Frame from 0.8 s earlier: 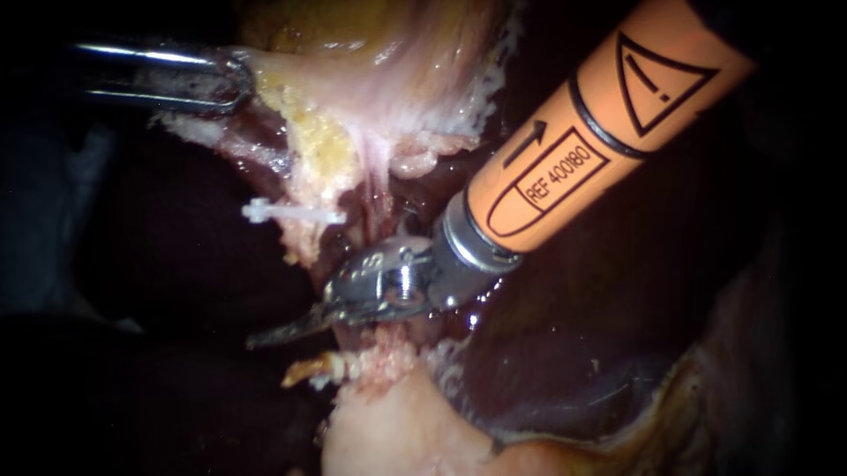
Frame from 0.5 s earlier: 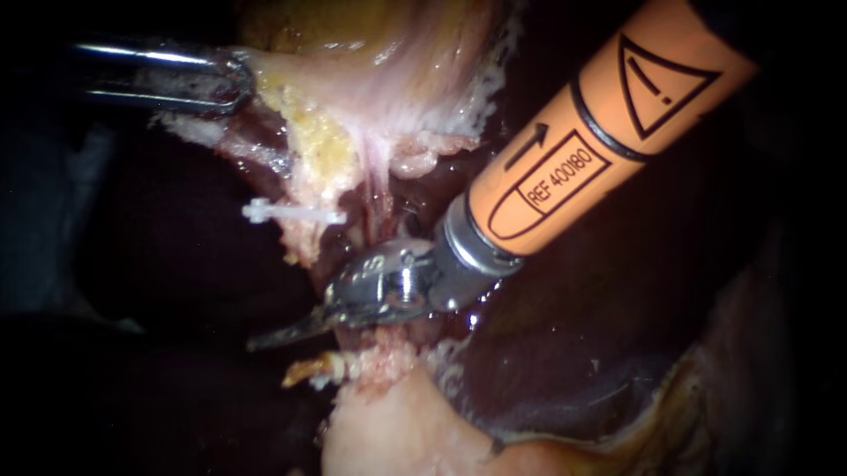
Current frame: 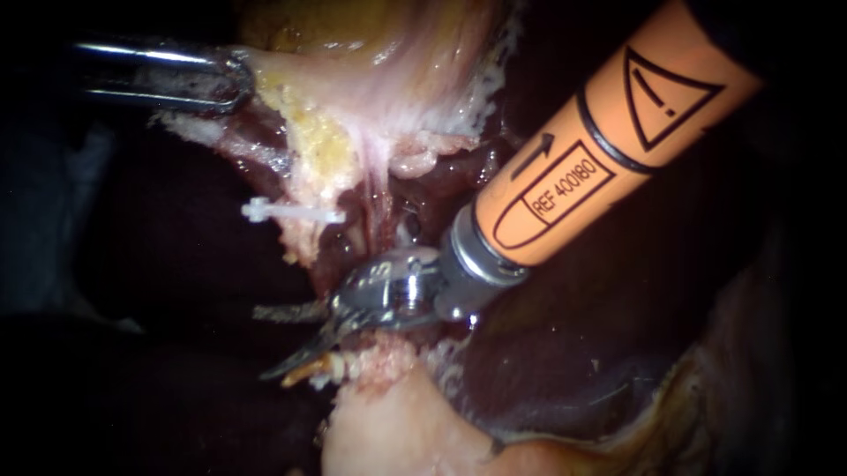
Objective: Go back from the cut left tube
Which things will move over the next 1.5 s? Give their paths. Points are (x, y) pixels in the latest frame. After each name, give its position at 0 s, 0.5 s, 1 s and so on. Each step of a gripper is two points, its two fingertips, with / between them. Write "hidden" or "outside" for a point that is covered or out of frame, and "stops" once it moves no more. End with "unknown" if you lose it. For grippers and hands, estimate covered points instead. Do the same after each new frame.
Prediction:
right gripper: (254, 313)/(261, 378) (356, 274)/(356, 356) (491, 257)/(502, 337) (527, 238)/(540, 320)

